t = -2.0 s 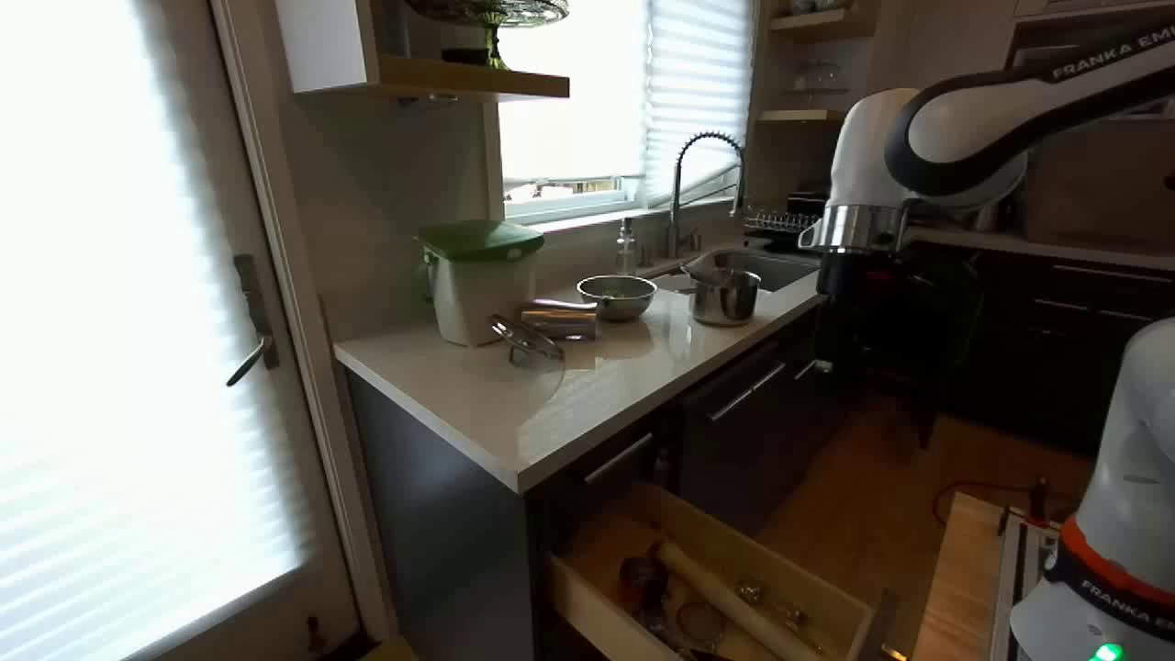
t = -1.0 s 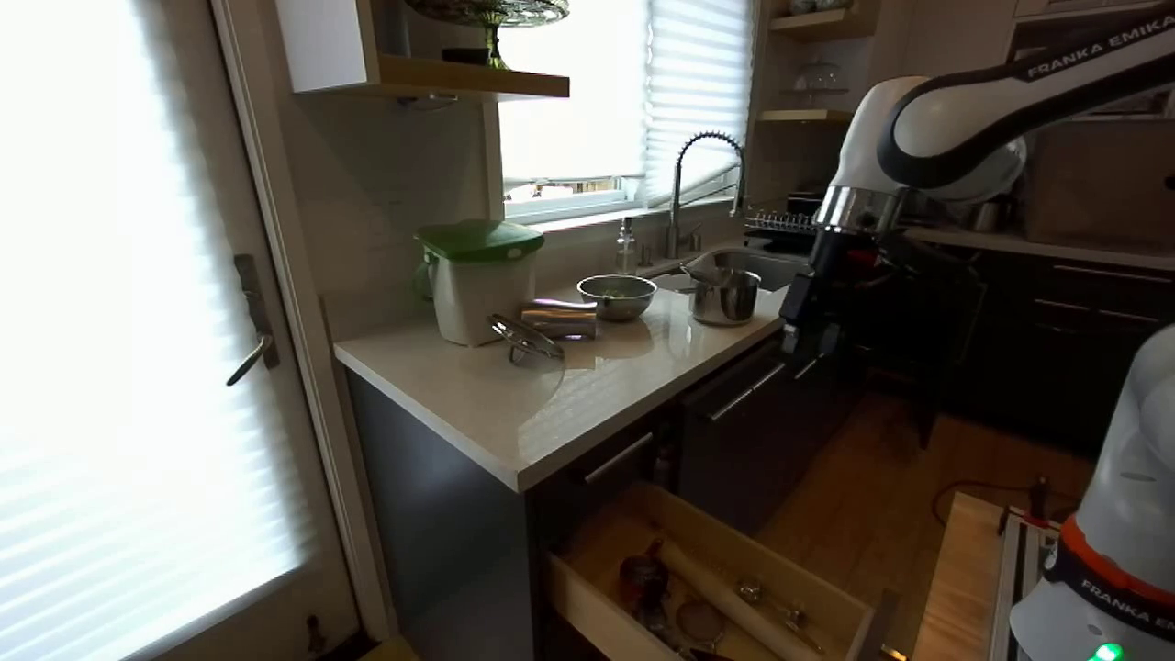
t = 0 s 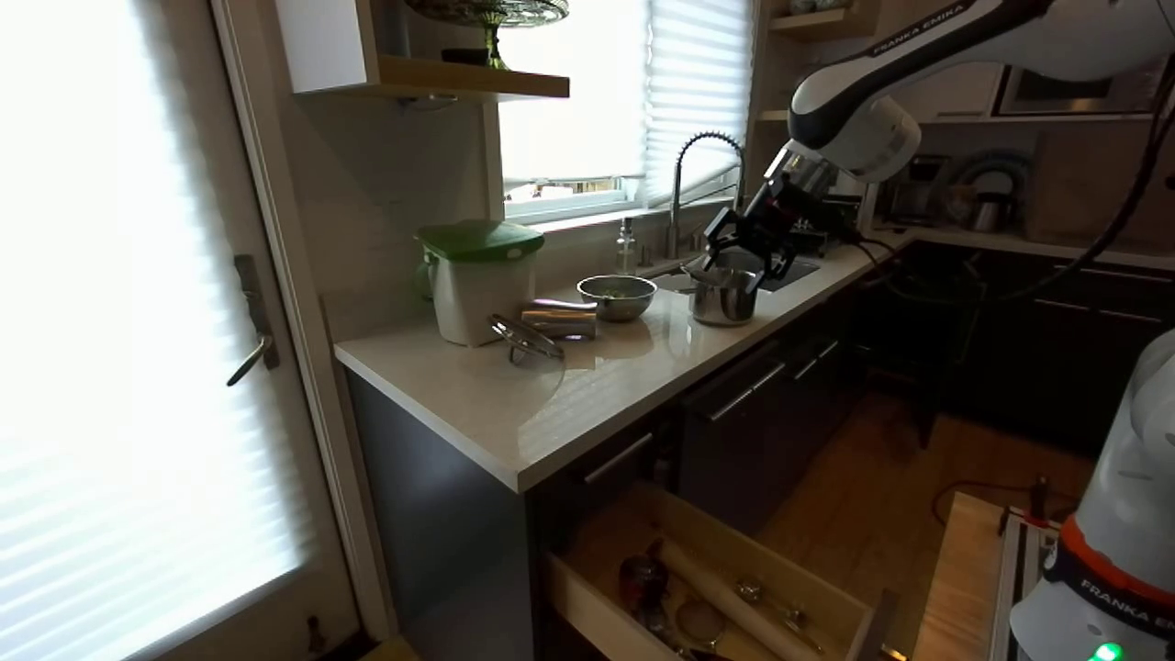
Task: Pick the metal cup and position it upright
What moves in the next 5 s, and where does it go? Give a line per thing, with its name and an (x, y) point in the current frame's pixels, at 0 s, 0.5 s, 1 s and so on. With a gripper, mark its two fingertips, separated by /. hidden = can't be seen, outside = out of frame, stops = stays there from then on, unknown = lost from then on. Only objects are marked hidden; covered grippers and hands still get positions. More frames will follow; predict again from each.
tall metal cup: (558, 319) (558, 319) (558, 319) (558, 319) (558, 319) (558, 319) (558, 319) (557, 313) (571, 299) (592, 282) (623, 267)
gripper: (748, 294)/(707, 272) (748, 292)/(708, 270) (673, 288)/(640, 258) (632, 306)/(601, 279) (637, 310)/(607, 285) (618, 321)/(590, 295) (594, 323)/(573, 301) (572, 301)/(568, 294) (576, 289)/(574, 287) (600, 262)/(599, 260) (630, 249)/(629, 248)

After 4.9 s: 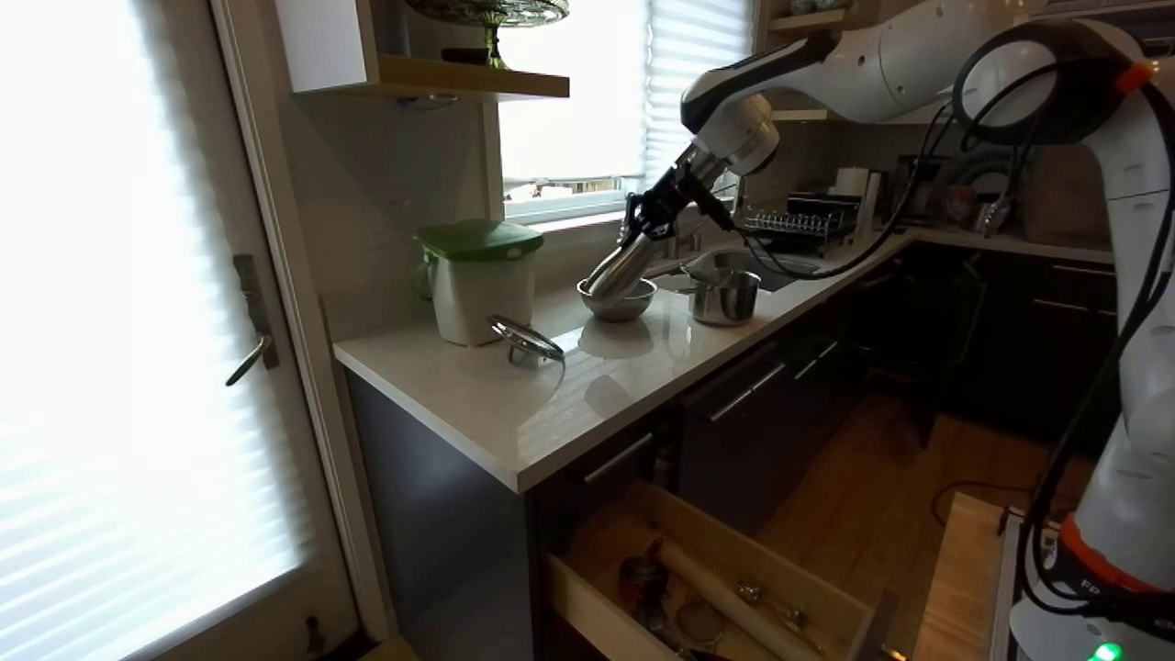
tall metal cup: (621, 268) (636, 263) (628, 277) (621, 289) (605, 300) (590, 311) stops
gripper: (626, 250)/(624, 249) (639, 245)/(637, 245) (629, 257)/(627, 257) (619, 273)/(617, 274) (599, 287)/(597, 287) (586, 293)/(584, 293) (590, 295)/(589, 296) (591, 297)/(589, 298) (594, 290)/(584, 295) (597, 235)/(574, 242) (581, 178)/(564, 167)

